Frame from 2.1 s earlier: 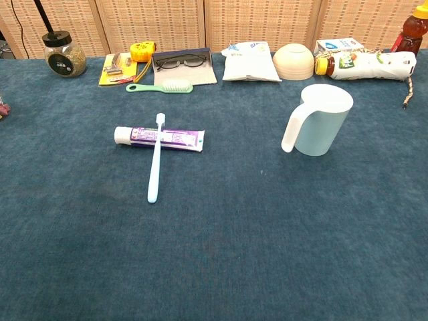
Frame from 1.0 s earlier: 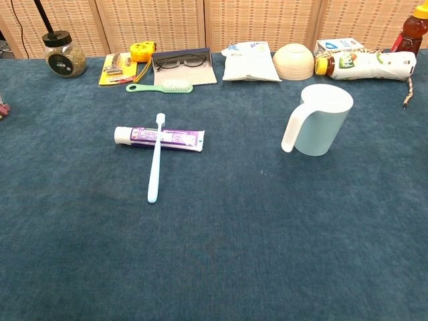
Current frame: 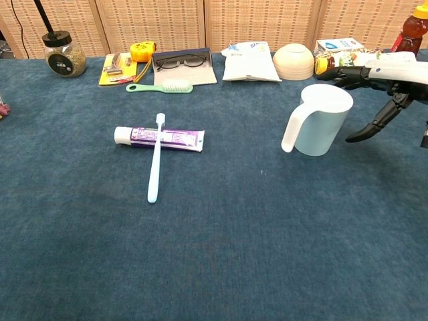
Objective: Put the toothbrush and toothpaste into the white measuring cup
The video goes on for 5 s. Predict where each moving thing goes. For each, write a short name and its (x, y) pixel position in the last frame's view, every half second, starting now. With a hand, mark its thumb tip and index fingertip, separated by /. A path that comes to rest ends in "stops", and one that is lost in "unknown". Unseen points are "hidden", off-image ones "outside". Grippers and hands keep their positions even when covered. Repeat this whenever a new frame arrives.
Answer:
white and pale blue measuring cup: (318, 120) (316, 118) (300, 123) (264, 145) (221, 164) (223, 163) stops
right robot hand: (346, 140)/(318, 78) (327, 137)/(306, 81) (306, 139)/(288, 89) (272, 164)/(246, 110) (229, 185)/(204, 128) (232, 183)/(201, 127) (236, 171)/(201, 111) (287, 129)/(252, 58) (360, 94)/(325, 0) outside outside

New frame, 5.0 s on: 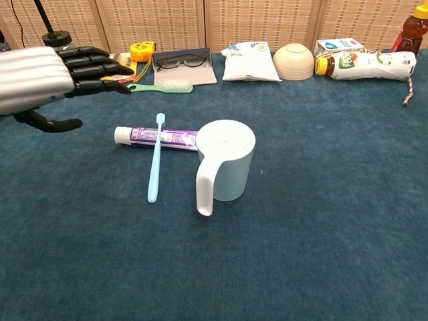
light blue toothbrush: (156, 159) (156, 159) (156, 159) (156, 159) (156, 159) (157, 159) (156, 155) (154, 145) (150, 91) (129, 12) (143, 10)
left robot hand: (81, 123)/(130, 92) (125, 139)/(166, 129) (136, 147)/(174, 141) (143, 153)/(173, 149) (147, 154)/(172, 152) (150, 155)/(169, 154) (152, 150)/(162, 152) (150, 140)/(160, 142) (144, 88)/(156, 89) (123, 20)/(140, 20) (150, 32)/(165, 35)

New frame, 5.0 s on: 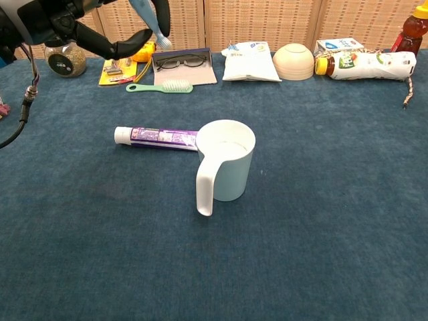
light blue toothbrush: (143, 10) (176, 35) (210, 90) (227, 137) (229, 159) stops
purple and white toothpaste tube: (159, 138) (159, 138) (159, 138) (159, 138) (159, 138) (159, 138) (159, 138) (159, 138) (159, 138) (161, 131) (156, 118)
left robot hand: (150, 32)/(165, 35) (185, 69)/(202, 72) (211, 114)/(227, 116) (217, 126)/(251, 96) (195, 82)/(226, 22) (128, 111)/(161, 58) (123, 136)/(157, 90) (148, 151)/(178, 106) (159, 153)/(186, 122) (164, 135)/(181, 122) (161, 120)/(177, 107)

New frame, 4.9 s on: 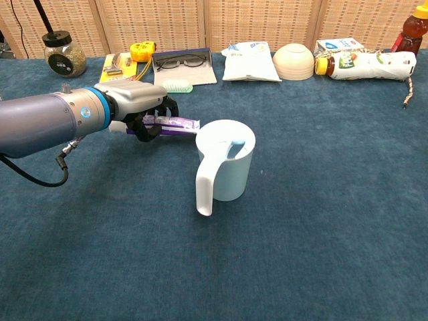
light blue toothbrush: (229, 159) (229, 159) (229, 159) (229, 159) (229, 159) (229, 159) (232, 160) (236, 156) (246, 142) (246, 142) (240, 144)
purple and white toothpaste tube: (154, 125) (163, 91) (197, 54) (241, 48) (256, 76) (261, 88) (256, 105) (252, 116) (239, 137) (237, 136) (233, 136)
left robot hand: (160, 128)/(175, 116) (168, 90)/(183, 74) (194, 50)/(208, 23) (231, 41)/(246, 5) (245, 78)/(265, 44) (252, 89)/(270, 57) (253, 102)/(270, 72) (252, 106)/(271, 74) (250, 110)/(278, 69) (246, 110)/(275, 69) (237, 106)/(265, 64)

